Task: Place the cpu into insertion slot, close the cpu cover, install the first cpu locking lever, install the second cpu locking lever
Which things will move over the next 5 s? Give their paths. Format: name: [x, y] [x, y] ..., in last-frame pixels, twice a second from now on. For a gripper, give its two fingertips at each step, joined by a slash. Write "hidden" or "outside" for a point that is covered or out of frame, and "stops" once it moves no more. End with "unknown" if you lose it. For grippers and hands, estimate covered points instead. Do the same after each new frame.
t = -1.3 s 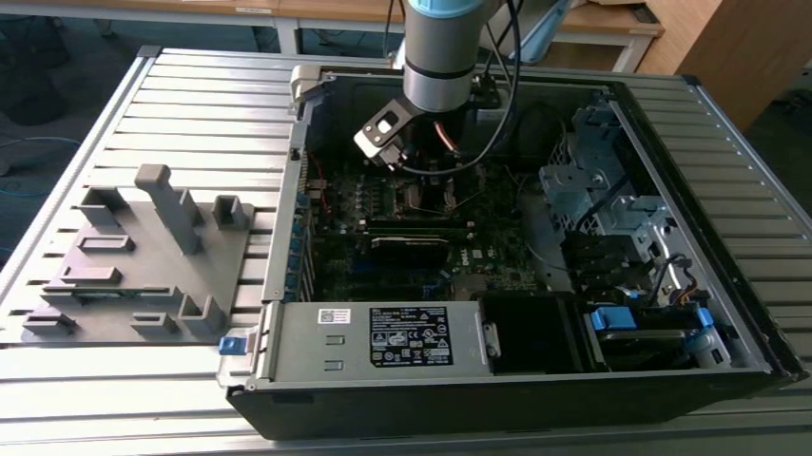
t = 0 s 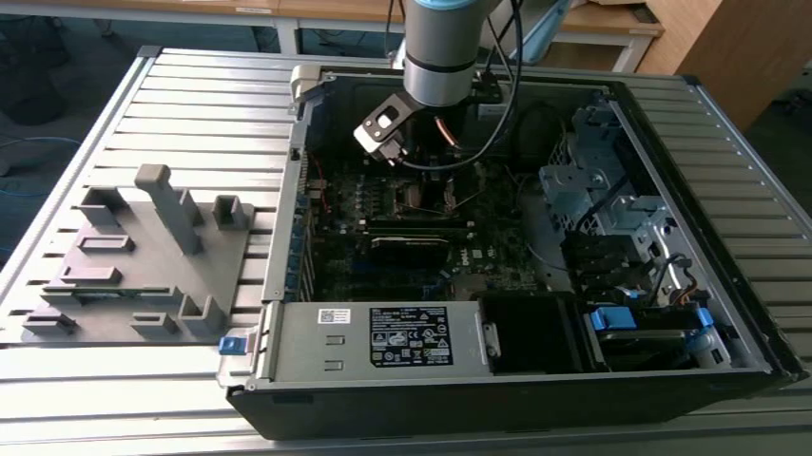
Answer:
metal cpu socket cover: [449, 193] [449, 193] [449, 193] [449, 193] [448, 193] [445, 193] [433, 195] [426, 197] stops
gripper: [426, 208]/[424, 182] [427, 202]/[425, 176] [428, 201]/[425, 175] [428, 201]/[425, 175] [428, 201]/[425, 175] [427, 196]/[425, 182] [426, 191]/[426, 187] stops

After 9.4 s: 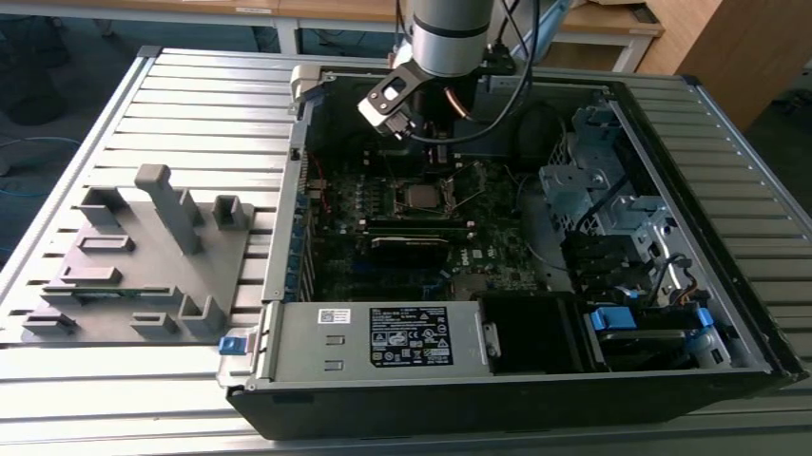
gripper: [431, 179]/[431, 179] [432, 178]/[432, 178] [433, 173]/[433, 173] [434, 167]/[434, 167] [434, 166]/[434, 166] [436, 166]/[436, 166] [440, 166]/[440, 166] [443, 166]/[443, 166] [446, 166]/[446, 166] [449, 166]/[449, 166] [456, 166]/[455, 166]

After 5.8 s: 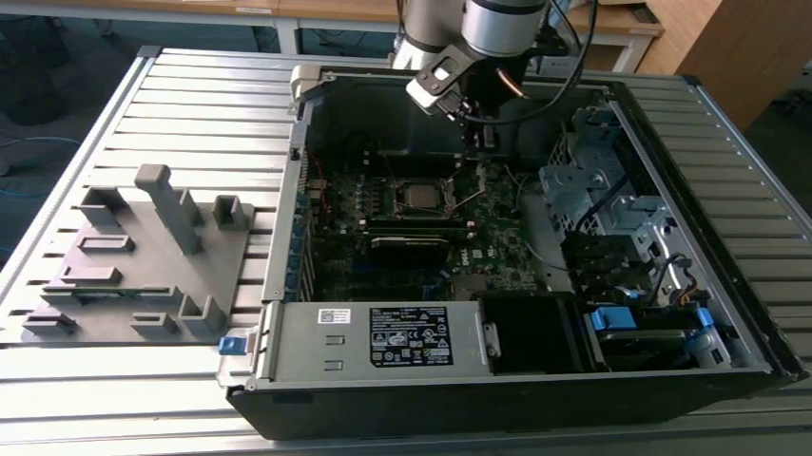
metal cpu locking lever: [472, 191] [472, 191] [472, 191] [472, 191] [472, 191] [472, 191] [471, 191] [469, 189] [462, 186] [453, 185] [444, 186]
gripper: [469, 167]/[469, 166] [478, 167]/[478, 167] [487, 167]/[487, 167] [496, 167]/[496, 167] [501, 169]/[501, 169] [499, 173]/[499, 173] [498, 174]/[498, 174] [492, 175]/[492, 175] [479, 175]/[479, 175] [465, 175]/[465, 175] [450, 175]/[450, 175]

